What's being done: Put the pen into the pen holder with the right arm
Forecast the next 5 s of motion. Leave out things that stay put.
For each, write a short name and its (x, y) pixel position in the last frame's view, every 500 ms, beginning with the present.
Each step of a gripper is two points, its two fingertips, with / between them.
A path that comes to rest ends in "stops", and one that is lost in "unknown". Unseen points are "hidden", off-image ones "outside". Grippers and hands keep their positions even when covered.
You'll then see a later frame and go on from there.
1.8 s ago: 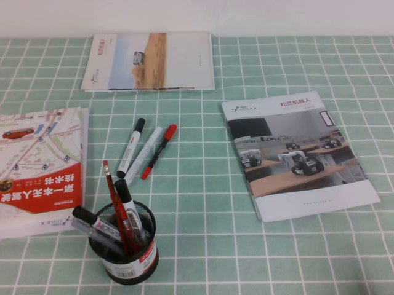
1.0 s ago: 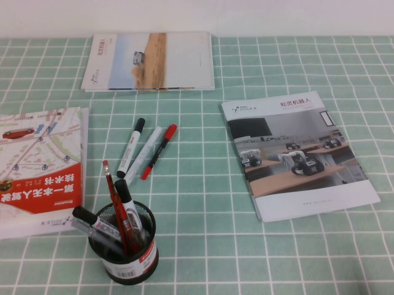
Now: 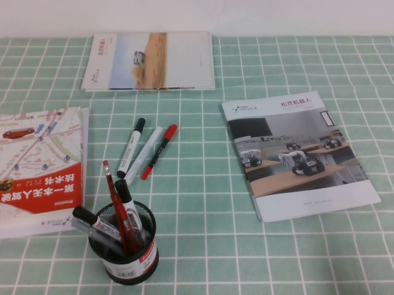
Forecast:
red and black pen: (159, 152) (159, 152) (159, 152) (159, 152) (159, 152) (160, 152) (163, 151) (171, 150) (174, 133) (157, 130) (102, 179)
black robot gripper: outside outside outside (200, 167)/(184, 151) (167, 156)/(151, 147) (165, 155)/(153, 150) (166, 157)/(159, 153) (175, 159)/(169, 156) (175, 144)/(175, 139) (158, 145)/(162, 138) (103, 195)/(107, 185)

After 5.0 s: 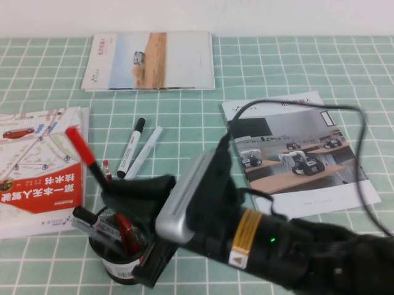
red and black pen: (102, 179) (102, 214) (121, 226) (119, 228) stops
black robot gripper: (103, 195)/(107, 185) (103, 226)/(109, 216) (108, 235)/(125, 214) (194, 249)/(205, 234) (280, 262)/(285, 253) (343, 258)/(347, 249) outside outside outside outside outside

